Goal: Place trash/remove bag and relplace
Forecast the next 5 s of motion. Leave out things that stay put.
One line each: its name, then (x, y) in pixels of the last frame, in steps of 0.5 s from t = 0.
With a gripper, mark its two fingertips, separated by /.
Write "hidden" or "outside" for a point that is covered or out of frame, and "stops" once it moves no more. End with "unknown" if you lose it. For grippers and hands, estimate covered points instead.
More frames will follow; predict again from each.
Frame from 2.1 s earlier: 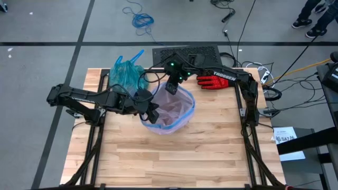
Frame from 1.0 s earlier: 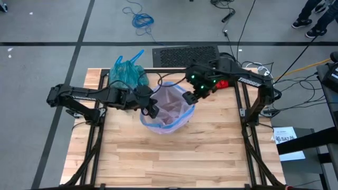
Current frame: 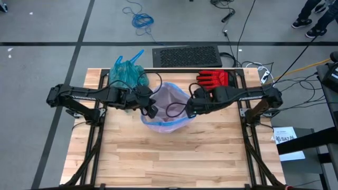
robot's left gripper: (156, 101)/(156, 101) (155, 101)/(155, 101) (155, 101)/(155, 101) (155, 101)/(155, 101) (155, 100)/(155, 100) (155, 101)/(155, 101) (155, 102)/(155, 102) (155, 102)/(155, 102) (154, 101)/(154, 101) (152, 103)/(152, 103) (145, 109)/(145, 109)
robot's right gripper: (199, 108)/(199, 108) (193, 112)/(193, 112) (194, 117)/(194, 117) (200, 108)/(204, 107) (185, 82)/(186, 81) (174, 86)/(174, 86) (173, 78)/(173, 78) (171, 89)/(171, 89) (177, 94)/(177, 94) (182, 96)/(182, 96) (162, 123)/(162, 123)

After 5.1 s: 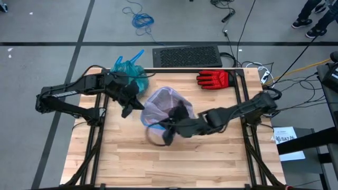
lavender trash bag with blue drawstring: (168, 112) (168, 113) (169, 114) (171, 116) (173, 118) (173, 119) stops
small trash bin: (168, 113) (168, 113) (169, 114) (171, 116) (173, 118) (173, 119) (173, 119) (174, 119) stops
robot's left gripper: (144, 109)/(144, 109) (153, 109)/(153, 109) (154, 109)/(154, 109) (154, 109)/(154, 109) (154, 108)/(154, 108) (154, 108)/(154, 108) (155, 110)/(155, 110) (159, 111)/(159, 111) (161, 112)/(161, 112) (155, 110)/(155, 110) (151, 112)/(151, 112)
robot's right gripper: (159, 122)/(159, 122) (165, 132)/(165, 132) (165, 140)/(165, 140) (173, 135)/(173, 135) (170, 136)/(170, 136) (165, 131)/(168, 129) (165, 132)/(171, 125) (163, 133)/(164, 132) (161, 146)/(161, 146) (164, 149)/(164, 149) (164, 150)/(164, 150)

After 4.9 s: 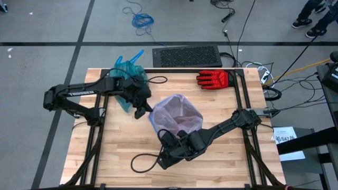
robot's left gripper: (152, 111)/(152, 111) (151, 114)/(151, 114) (146, 106)/(146, 106) (153, 113)/(153, 113) (153, 116)/(153, 116) (153, 118)/(153, 118) (153, 118)/(153, 118) (151, 115)/(151, 115) (151, 114)/(151, 114) (150, 112)/(150, 112) (147, 101)/(147, 101)
robot's right gripper: (164, 149)/(164, 149) (164, 149)/(164, 149) (164, 149)/(164, 149) (163, 149)/(163, 149) (162, 148)/(162, 148) (159, 148)/(160, 147) (172, 139)/(175, 137) (188, 144)/(188, 144) (189, 140)/(189, 140) (185, 147)/(185, 147) (186, 137)/(186, 137)

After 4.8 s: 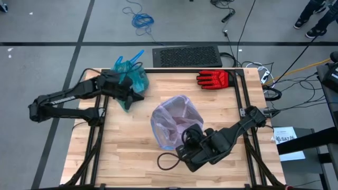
robot's left gripper: (144, 100)/(144, 100) (149, 98)/(149, 98) (151, 96)/(151, 96) (147, 90)/(147, 90) (143, 86)/(143, 86) stops
robot's right gripper: (187, 141)/(187, 141) (186, 137)/(186, 137) (174, 117)/(174, 117) (175, 125)/(175, 125) (174, 123)/(174, 123) (176, 121)/(176, 121) (178, 124)/(178, 124) (178, 126)/(178, 126) (177, 129)/(177, 129) (181, 135)/(181, 135) (177, 131)/(177, 131)

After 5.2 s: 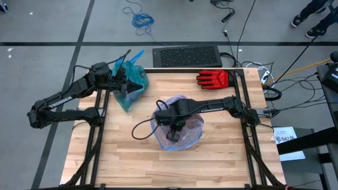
robot's left gripper: (143, 87)/(143, 87) (143, 87)/(143, 87) (143, 87)/(143, 87) (143, 87)/(143, 87) (143, 87)/(143, 87) (146, 99)/(146, 99) (150, 104)/(150, 104) (156, 108)/(156, 109) (159, 110)/(159, 111) stops
robot's right gripper: (176, 127)/(176, 127) (172, 122)/(172, 122) (174, 124)/(174, 124) (173, 125)/(173, 125) (171, 125)/(171, 125) (171, 125)/(171, 125) (171, 127)/(171, 127) (171, 127)/(171, 127) (168, 126)/(168, 126) (168, 124)/(168, 124) (170, 121)/(170, 121)

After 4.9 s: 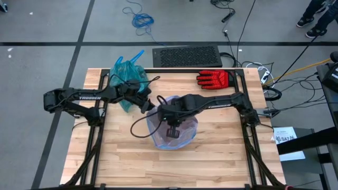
robot's right gripper: (170, 122)/(170, 122) (163, 111)/(163, 111) (164, 118)/(164, 118) (178, 127)/(178, 127) (174, 133)/(174, 133) (170, 128)/(170, 128) (168, 122)/(168, 122) stops

